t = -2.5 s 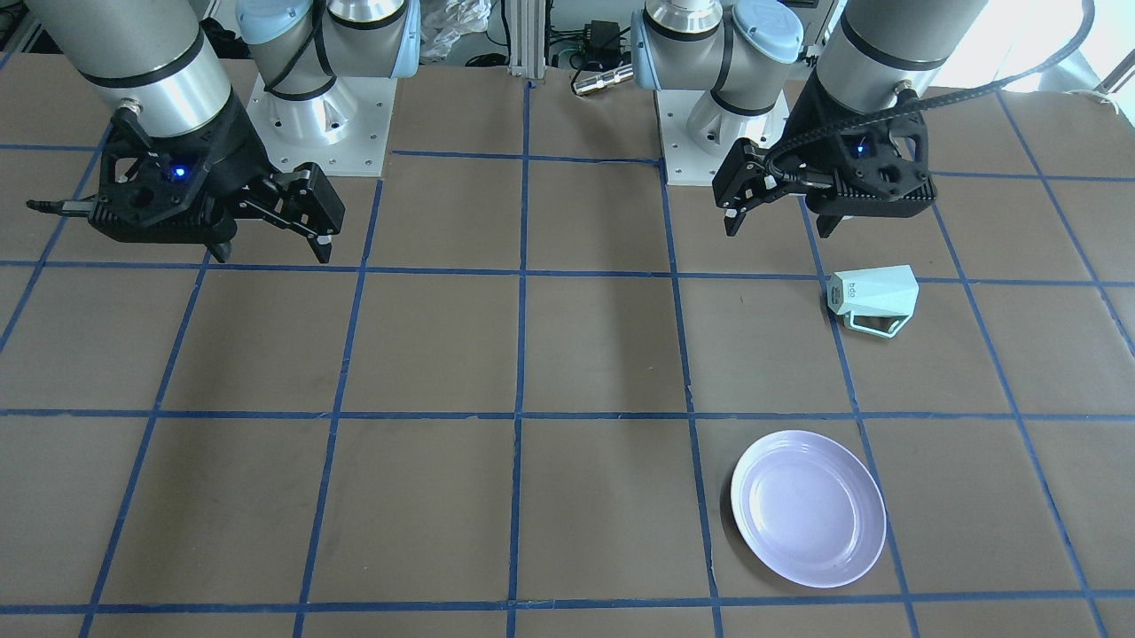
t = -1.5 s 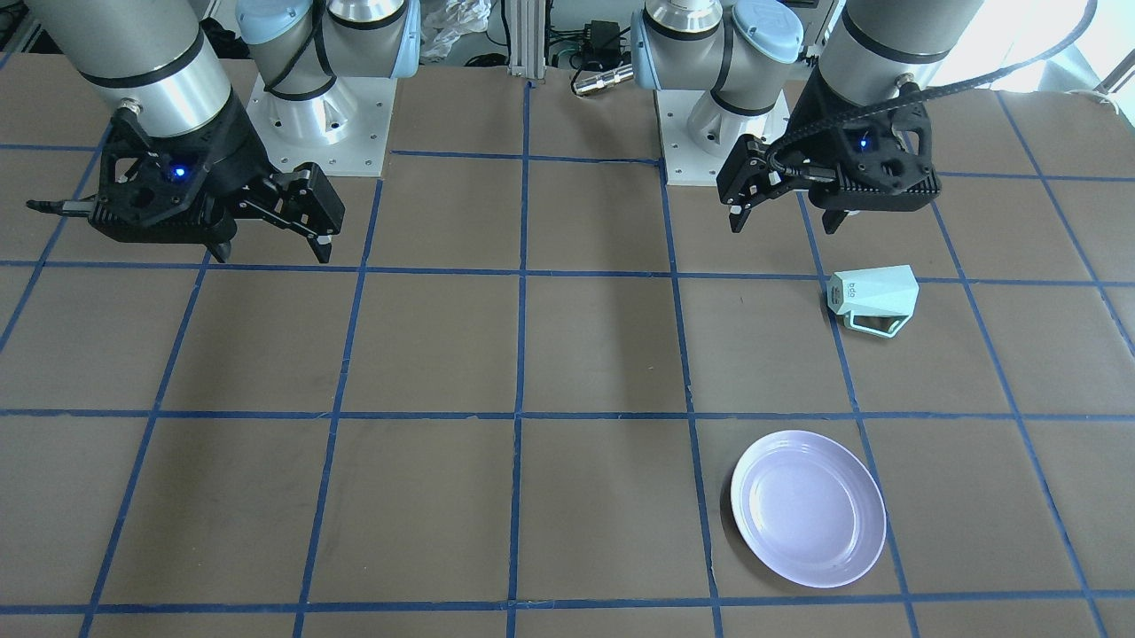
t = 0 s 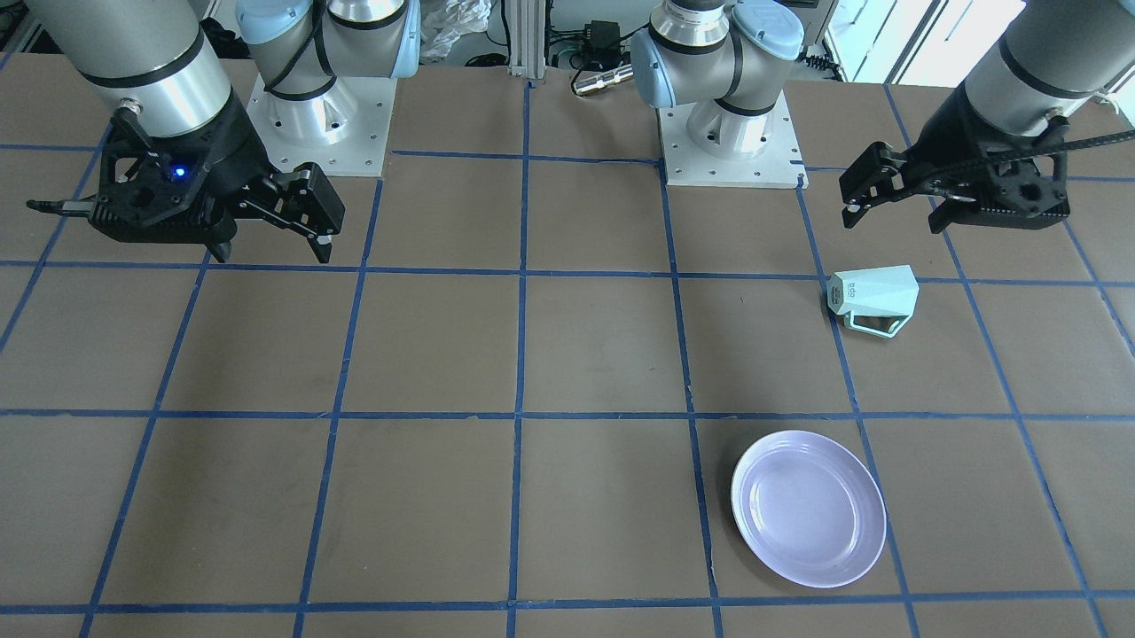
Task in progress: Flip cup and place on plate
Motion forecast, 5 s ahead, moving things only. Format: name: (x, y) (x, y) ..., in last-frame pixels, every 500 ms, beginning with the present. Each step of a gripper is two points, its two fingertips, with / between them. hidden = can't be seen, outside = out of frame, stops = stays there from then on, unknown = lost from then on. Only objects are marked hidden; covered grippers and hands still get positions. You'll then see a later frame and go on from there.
mint green cup: (873, 294) (873, 294) (873, 294) (873, 294) (873, 294) (873, 294) (871, 294) (869, 294) (882, 292) (898, 289) (887, 325)
robot's left gripper: (926, 228)/(847, 223) (989, 235)/(922, 223) (982, 247)/(937, 236) (955, 265)/(926, 252) (933, 275)/(914, 260) (905, 282)/(894, 261) (881, 280)/(878, 254) (869, 278)/(869, 264) (881, 271)/(881, 268) (895, 266)/(894, 262) (882, 265)/(880, 262)

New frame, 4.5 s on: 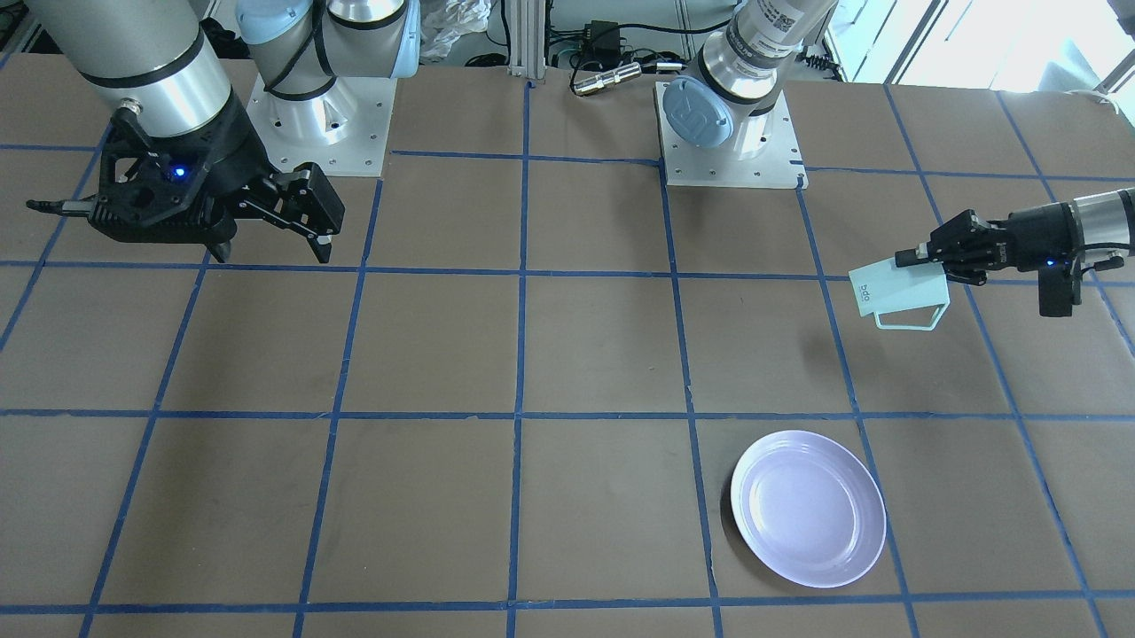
mint green cup: (899, 289) (886, 328) (872, 367) (857, 410) (836, 463) (826, 487) stops
robot's left gripper: (894, 265)/(893, 262) (881, 266)/(878, 263) (851, 313)/(847, 311) (839, 387)/(833, 385) (822, 440)/(817, 437) (805, 459)/(800, 456) (801, 461)/(796, 458) (818, 461)/(782, 439) (840, 397)/(766, 362) (811, 251)/(726, 243) (801, 218)/(717, 216)

